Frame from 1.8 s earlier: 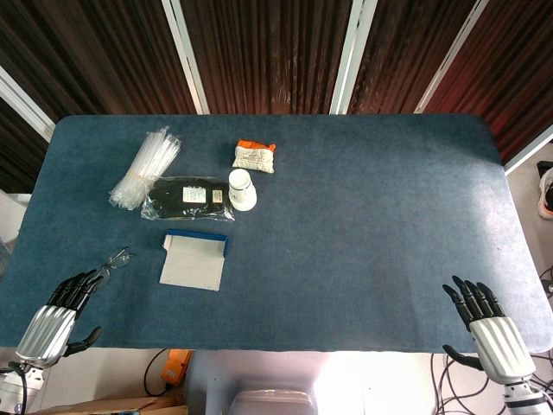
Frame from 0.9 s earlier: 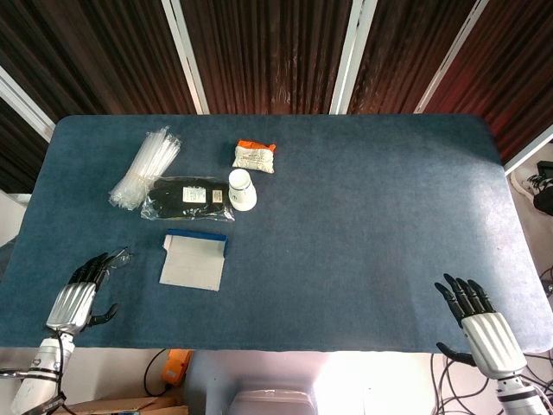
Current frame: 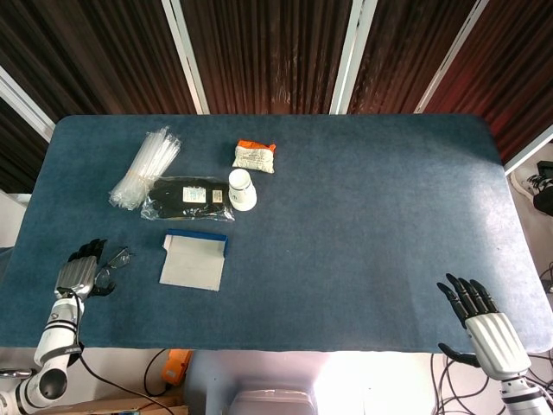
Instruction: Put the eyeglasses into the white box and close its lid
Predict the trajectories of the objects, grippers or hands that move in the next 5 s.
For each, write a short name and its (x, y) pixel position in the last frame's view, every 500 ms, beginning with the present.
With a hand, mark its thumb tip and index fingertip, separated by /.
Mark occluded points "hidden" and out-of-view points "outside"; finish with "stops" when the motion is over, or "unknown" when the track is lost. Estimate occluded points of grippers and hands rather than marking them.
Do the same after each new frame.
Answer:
thin-framed eyeglasses: (112, 266) (113, 271) (114, 274) (114, 274) (116, 273) (119, 267) (144, 256) (180, 248) (190, 248) (190, 250) (196, 248)
left robot hand: (114, 284)/(106, 240) (117, 286)/(113, 250) (114, 284)/(112, 256) (109, 276)/(108, 259) (114, 273)/(112, 259) (116, 268)/(115, 256) (140, 259)/(141, 247) (176, 250)/(177, 239) (187, 249)/(190, 237) (187, 248)/(190, 237) (190, 248)/(191, 232)

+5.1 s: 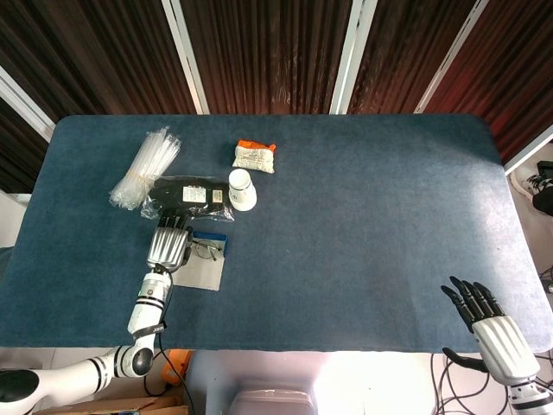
thin-framed eyeglasses: (197, 247) (197, 247) (197, 247) (197, 247) (197, 247) (199, 247) (204, 247) (208, 242) (211, 237) (211, 241) (213, 249)
white and blue glasses box: (194, 259) (194, 259) (194, 259) (194, 259) (194, 259) (195, 259) (200, 257) (204, 251) (208, 243) (209, 245) (210, 251)
left robot hand: (190, 248)/(192, 231) (193, 253)/(196, 226) (172, 296)/(186, 264) (174, 293)/(188, 264) (174, 292)/(187, 265) (178, 289)/(188, 266) (186, 284)/(193, 267) (195, 277)/(200, 262) (201, 266)/(203, 258) stops

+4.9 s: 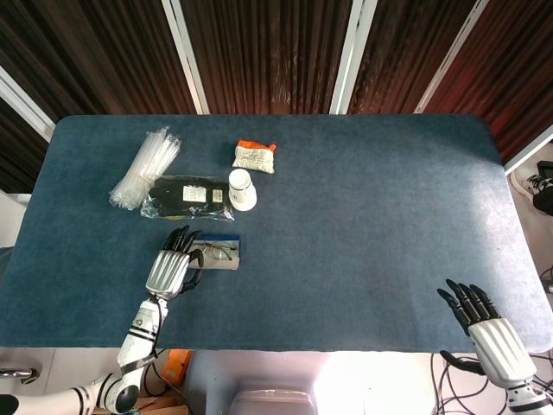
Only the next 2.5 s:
left robot hand: (202, 270)/(201, 265) (204, 254)/(203, 245) (205, 242)/(205, 230) (206, 237)/(207, 214) (186, 252)/(189, 211) (155, 279)/(158, 234)
right robot hand: (441, 352)/(437, 290) (443, 351)/(440, 289) (446, 350)/(444, 287) (449, 349)/(449, 285) (449, 348)/(449, 285) (446, 348)/(444, 286)

